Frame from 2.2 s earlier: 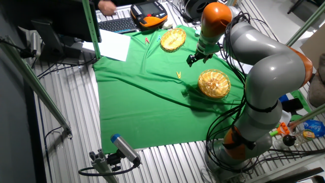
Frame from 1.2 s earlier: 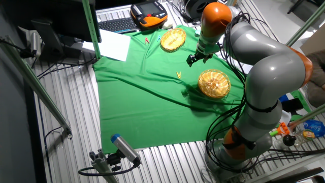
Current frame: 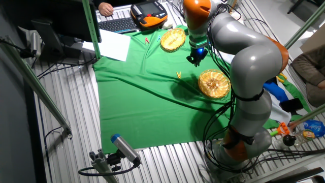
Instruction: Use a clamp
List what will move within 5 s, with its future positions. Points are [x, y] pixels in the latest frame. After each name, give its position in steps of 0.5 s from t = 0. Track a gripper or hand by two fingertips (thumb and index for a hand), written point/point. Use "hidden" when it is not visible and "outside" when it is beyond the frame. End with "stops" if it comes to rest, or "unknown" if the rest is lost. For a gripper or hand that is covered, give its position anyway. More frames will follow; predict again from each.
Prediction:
gripper: [195, 66]/[197, 65] [196, 65]/[196, 65] [196, 63]/[196, 63] [196, 64]/[196, 64] [195, 64]/[195, 64] [187, 61]/[187, 61] [185, 60]/[185, 60] [185, 60]/[185, 60] [182, 61]/[185, 61] [178, 63]/[185, 62] [177, 63]/[184, 63]

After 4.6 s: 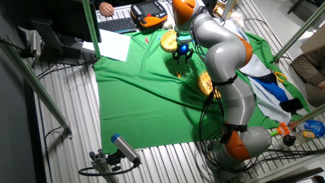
yellow clothespin: [179, 75] [179, 75] [179, 75] [179, 75] [179, 75] [179, 75] [179, 75] [179, 75] [180, 75] [181, 72] [186, 65]
gripper: [177, 63]/[185, 63] [177, 63]/[185, 63] [177, 64]/[184, 63] [174, 68]/[183, 67] [173, 71]/[182, 70] [174, 72]/[183, 71] [175, 73]/[182, 72] [175, 73]/[181, 73] [176, 73]/[179, 73] [177, 71]/[179, 70] [183, 63]/[185, 63]

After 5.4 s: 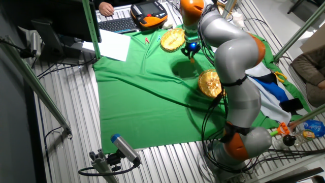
yellow clothespin: [192, 60] [194, 59] [194, 58] [195, 59] [197, 60] [199, 61] [199, 63] [200, 66] [200, 68] [201, 70] [202, 72]
gripper: [188, 59]/[191, 58] [191, 57]/[193, 56] [191, 57]/[194, 56] [191, 57]/[194, 56] [192, 57]/[194, 56] [196, 59]/[199, 58] [197, 60]/[200, 59] [197, 62]/[199, 61] [197, 62]/[199, 61] [198, 63]/[200, 62] [198, 65]/[201, 64]

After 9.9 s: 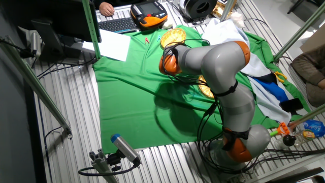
yellow clothespin: [201, 77] [201, 77] [201, 78] [201, 78] [201, 78] [202, 77] [202, 75] [202, 74] [201, 72] [200, 70] [196, 71]
round wicker basket: [214, 84] [214, 84] [214, 84] [215, 81] [215, 78] [215, 78] [214, 80] [213, 81] [213, 83] [211, 85] [208, 84]
hand on the right: outside [292, 69]/[287, 71] [236, 80]/[230, 85] [231, 80]/[227, 84] [230, 77]/[226, 82] [231, 77]/[227, 82] [230, 78]/[227, 83] [230, 80]/[226, 85] [230, 81]/[226, 87] [235, 82]/[231, 87] [256, 74]/[253, 76]
gripper: [202, 65]/[204, 65] [202, 66]/[204, 66] [201, 67]/[203, 67] [201, 67]/[203, 67] [201, 67]/[203, 67] [201, 67]/[203, 67] [201, 67]/[203, 67] [200, 67]/[204, 67] [199, 65]/[203, 65] [195, 66]/[199, 65] [193, 67]/[193, 67]

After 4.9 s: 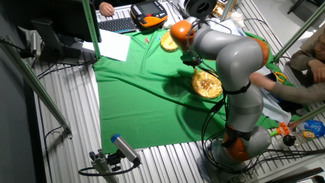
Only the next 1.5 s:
hand on the right: [252, 74]/[248, 77] [273, 71]/[271, 75] [252, 77]/[247, 81] [296, 59]/[290, 62]
gripper: [193, 67]/[194, 67] [192, 68]/[192, 68] [189, 73]/[189, 73] [190, 76]/[190, 76]

